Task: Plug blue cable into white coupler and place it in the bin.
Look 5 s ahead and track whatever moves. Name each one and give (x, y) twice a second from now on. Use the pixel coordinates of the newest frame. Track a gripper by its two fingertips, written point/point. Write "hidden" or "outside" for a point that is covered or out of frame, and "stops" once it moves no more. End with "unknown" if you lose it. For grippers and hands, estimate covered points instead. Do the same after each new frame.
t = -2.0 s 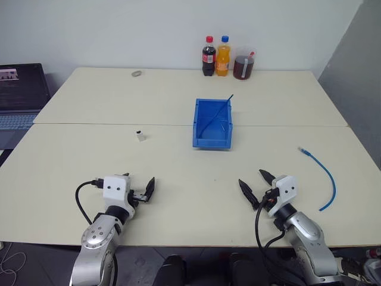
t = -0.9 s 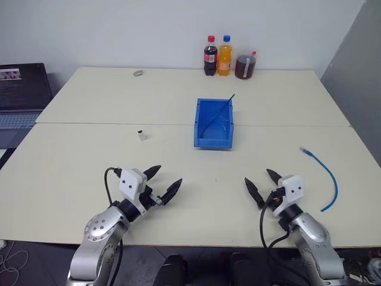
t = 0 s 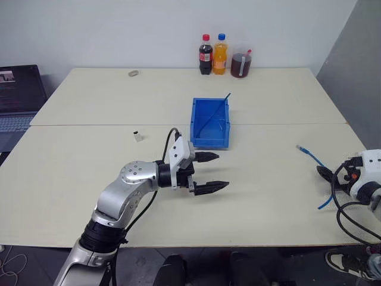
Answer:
blue network cable: (326, 174) (326, 174) (320, 175) (291, 176) (224, 181) (223, 181) (223, 181) (224, 181) (233, 171) (244, 155) (249, 151)
left gripper: (220, 156)/(229, 183) (222, 159)/(231, 185) (222, 160)/(230, 186) (189, 167)/(200, 189) (167, 185)/(180, 206) (164, 178)/(177, 198) (177, 177)/(186, 194) (185, 181)/(189, 190) (192, 180)/(194, 184) (198, 173)/(200, 177) (199, 171)/(201, 175)
right gripper: (317, 166)/(341, 163) (320, 169)/(326, 166) (315, 171)/(318, 168) (280, 170)/(282, 167) (216, 177)/(217, 174) (220, 190)/(219, 172) (224, 198)/(225, 171) (224, 197)/(227, 170) (218, 195)/(225, 170) (208, 190)/(218, 170) (199, 173)/(208, 161)

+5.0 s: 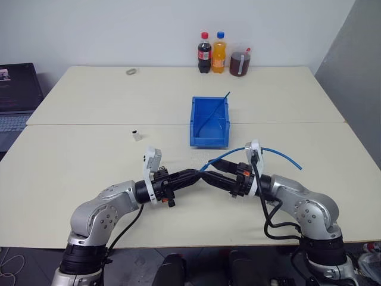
blue network cable: (249, 151) (251, 150) (252, 148) (249, 149) (254, 148) (271, 146) (271, 145) (271, 145) (272, 145) stops
left gripper: (199, 171)/(201, 175) (199, 170)/(201, 175) (201, 170)/(203, 174) (197, 166)/(203, 175) (165, 152)/(185, 160) (117, 157)/(144, 157) (119, 144)/(146, 143) (120, 138)/(145, 138) (123, 136)/(145, 135) (127, 135)/(143, 135) (135, 136)/(142, 137)
right gripper: (199, 173)/(208, 161) (196, 170)/(202, 162) (201, 167)/(202, 163) (198, 169)/(199, 165) (204, 166)/(206, 162) (220, 161)/(221, 157) (220, 159)/(222, 155) (221, 159)/(223, 155) (221, 159)/(223, 155) (221, 159)/(223, 155) (222, 161)/(224, 158)

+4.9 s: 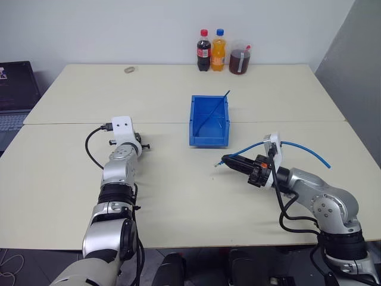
blue network cable: (273, 145) (280, 152) (279, 160) (263, 159) (251, 160) (239, 162) (230, 163) (221, 159) (221, 158) (220, 159) (217, 159)
white coupler: hidden (149, 144) (187, 189) (190, 193) (190, 193) stops
left gripper: (132, 135)/(139, 134) (147, 142)/(154, 147) (187, 185)/(192, 197) (190, 188)/(194, 200) stops
right gripper: (221, 160)/(223, 156) (226, 168)/(228, 164) (225, 181)/(227, 177) (210, 182)/(211, 177) (202, 185)/(204, 180) (194, 188)/(196, 182) (189, 189)/(190, 184) (185, 188)/(186, 183) stops

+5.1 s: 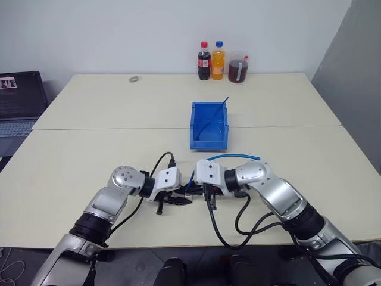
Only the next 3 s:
blue network cable: (216, 159) (213, 161) (213, 162) (219, 163) (227, 161) (234, 129) (237, 86)
white coupler: (188, 196) (187, 197) (188, 198) (189, 199) (192, 198) (198, 166) (203, 123)
left gripper: (188, 191)/(192, 203) (187, 192)/(191, 203) (188, 193)/(192, 204) (189, 194)/(193, 206) (192, 186)/(195, 209) (188, 161)/(195, 184) (184, 129)/(196, 150)
right gripper: (183, 191)/(185, 186) (182, 192)/(183, 188) (182, 194)/(183, 189) (186, 195)/(187, 190) (193, 193)/(194, 188) (198, 158)/(200, 154) (202, 113)/(204, 109)

